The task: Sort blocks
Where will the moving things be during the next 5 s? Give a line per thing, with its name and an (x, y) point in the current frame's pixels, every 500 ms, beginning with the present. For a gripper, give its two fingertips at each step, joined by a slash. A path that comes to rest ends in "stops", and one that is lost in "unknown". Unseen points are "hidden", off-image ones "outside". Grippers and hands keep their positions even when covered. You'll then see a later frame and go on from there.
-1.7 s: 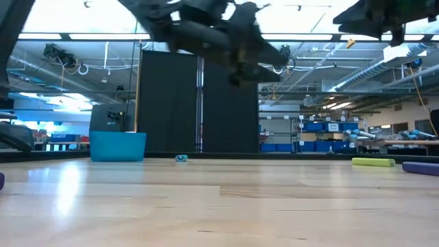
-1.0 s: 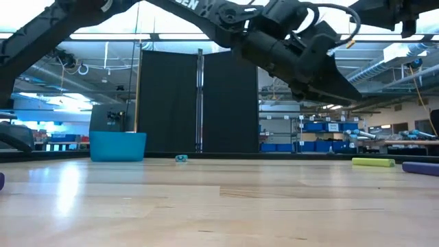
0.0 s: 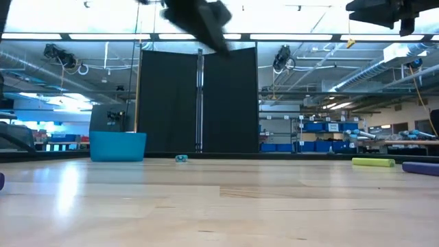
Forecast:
pink-purple block: (1, 181) (1, 181) (1, 181) (1, 181) (1, 181) (1, 181) (61, 155) (188, 94) (327, 32) (420, 4) hidden
robot's left gripper: (237, 59)/(226, 54) (82, 85)/(26, 77) (34, 154)/outside (20, 163)/outside (14, 185)/outside outside (71, 168)/(40, 175) (205, 97)/(191, 103) outside outside outside

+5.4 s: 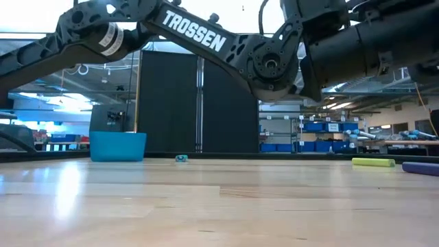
robot's left gripper: outside outside outside (271, 16)/(275, 9) (186, 37)/(189, 31) (170, 34)/(173, 29) (170, 37)/(173, 33) stops
robot's right gripper: (342, 7)/(346, 16) (342, 9)/(346, 18) (344, 15)/(349, 23) (345, 24)/(351, 31) (333, 21)/(341, 28) (271, 26)/(276, 35) (308, 96)/(316, 101) (394, 136)/(407, 137) (410, 169)/outside (429, 178)/outside (423, 174)/(434, 174)

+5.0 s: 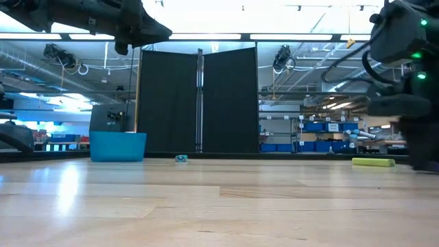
teal block: (181, 158) (181, 158) (181, 158) (181, 158) (181, 158) (181, 158) (181, 158) (181, 158) (181, 158) (191, 158) (193, 158)
robot's left gripper: (171, 38)/(173, 34) (171, 38)/(174, 34) (170, 38)/(173, 34) (171, 42)/(174, 37) (174, 49)/(178, 45) (185, 106)/(190, 106) (180, 138)/(189, 139) (176, 145)/(193, 146) (173, 161)/(191, 163) (181, 162)/(191, 163) (184, 161)/(190, 162)
robot's right gripper: (423, 174)/(434, 174) (356, 119)/(362, 121) outside outside outside (395, 51)/(391, 68) (378, 47)/(370, 61) (368, 45)/(359, 53) stops

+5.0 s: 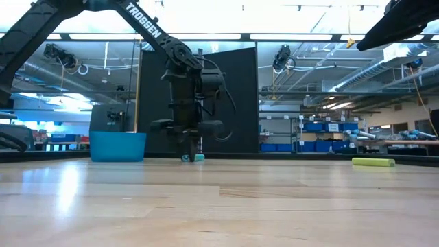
teal block: (193, 158) (195, 149) (184, 119) (140, 118) hidden hidden hidden hidden hidden hidden hidden
yellow-green block: (373, 162) (373, 162) (373, 162) (373, 162) (373, 162) (373, 162) (373, 162) (373, 162) (372, 162) (371, 162) (320, 127)
robot's left gripper: (184, 161)/(190, 162) (187, 153)/(193, 154) (175, 123)/(181, 124) (122, 117)/(127, 121) (110, 116)/(121, 126) (137, 74)/(149, 77) (140, 32)/(147, 25) (135, 28)/(139, 14) (132, 27)/(134, 12) (132, 27)/(134, 12) (137, 15)/outside
robot's right gripper: (366, 43)/(358, 51) (359, 45)/(353, 53) (346, 47)/(342, 54) (333, 44)/(331, 51) (312, 37)/(311, 46) (336, 98)/(344, 99) (356, 141)/(367, 139) (358, 155)/(371, 154) (366, 172)/(378, 169) (368, 171)/(373, 170) (321, 135)/(325, 138)

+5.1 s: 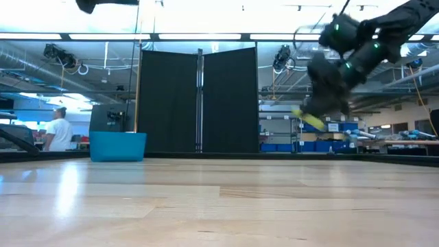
yellow-green block: (308, 119) (232, 64) (171, 21) hidden hidden hidden hidden hidden hidden hidden hidden
robot's left gripper: (140, 6)/outside outside outside outside outside outside outside outside outside (131, 29)/(131, 29) (122, 37)/(122, 37)
robot's right gripper: (305, 122)/(309, 126) (245, 52)/(245, 61) outside/(150, 5) outside outside outside outside outside outside (326, 37)/(326, 37) (344, 40)/(344, 40)

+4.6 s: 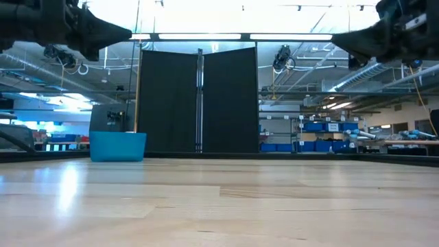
robot's left gripper: (133, 34)/(133, 34) (119, 40)/(119, 40) (112, 45)/(112, 45) (114, 55)/(114, 55) (122, 61)/(122, 61) (125, 71)/(125, 71) stops
robot's right gripper: (330, 39)/(330, 39) (346, 39)/(346, 39) (350, 54)/(350, 54) (356, 51)/(356, 51) (345, 59)/(345, 59) (340, 66)/(339, 67) stops

